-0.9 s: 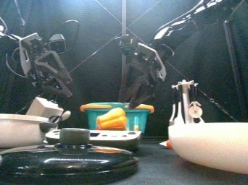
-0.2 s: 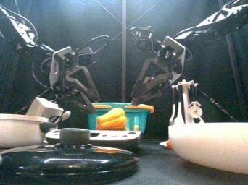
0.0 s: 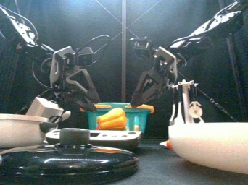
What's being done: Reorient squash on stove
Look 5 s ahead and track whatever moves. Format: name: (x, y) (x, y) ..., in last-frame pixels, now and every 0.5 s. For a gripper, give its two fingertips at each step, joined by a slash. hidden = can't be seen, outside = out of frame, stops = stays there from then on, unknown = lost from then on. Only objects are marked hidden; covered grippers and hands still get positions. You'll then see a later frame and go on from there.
orange toy squash: (113, 120) (113, 120) (113, 120) (113, 120) (112, 120) (112, 120) (113, 119) (116, 113) (113, 112) (111, 114) (112, 117)
left gripper: (99, 102)/(96, 112) (93, 107)/(91, 112) (88, 109)/(86, 113) (84, 110)/(82, 113) (80, 110)/(78, 113) (79, 110)/(77, 114) (79, 111)/(77, 114) (79, 111)/(77, 115) (78, 112)/(76, 116) stops
right gripper: (131, 103)/(134, 107) (130, 102)/(132, 107) (126, 105)/(130, 111) (121, 111)/(127, 117) (115, 117)/(125, 124) (114, 118)/(124, 124) (115, 118)/(125, 122) (119, 112)/(129, 114) (116, 110)/(126, 111) (113, 112)/(125, 112) (112, 115)/(126, 114)

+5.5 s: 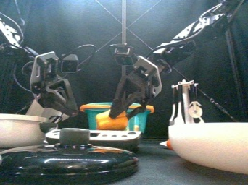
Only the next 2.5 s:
right gripper: (111, 117)/(127, 116) (108, 117)/(126, 115) (105, 118)/(125, 114) (101, 120)/(122, 114) (98, 117)/(115, 113) (96, 115)/(110, 112)

